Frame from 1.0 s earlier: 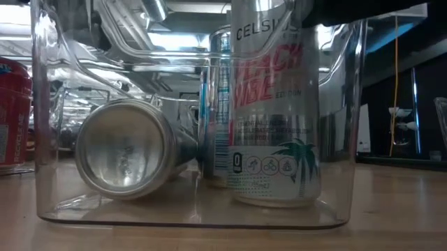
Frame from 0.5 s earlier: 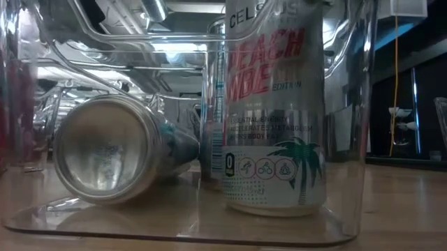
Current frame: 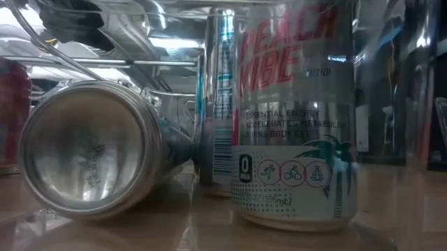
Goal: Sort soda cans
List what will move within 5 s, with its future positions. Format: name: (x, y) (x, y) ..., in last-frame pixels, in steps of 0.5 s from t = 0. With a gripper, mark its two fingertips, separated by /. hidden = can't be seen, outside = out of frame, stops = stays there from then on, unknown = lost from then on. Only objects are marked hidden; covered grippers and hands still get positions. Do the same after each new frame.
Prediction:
clear plastic bin: (206, 119) (196, 119) (192, 119) stops
Celsius Peach Vibe can: (294, 107) (286, 108) stops
left gripper: (112, 49)/(78, 43) (113, 49)/(80, 43) (114, 46)/(82, 42) (134, 38)/(98, 37) (143, 17)/(110, 26) (119, 32)/(87, 42) (96, 51)/(66, 42) (88, 63)/(56, 50) (89, 79)/(56, 70) stops

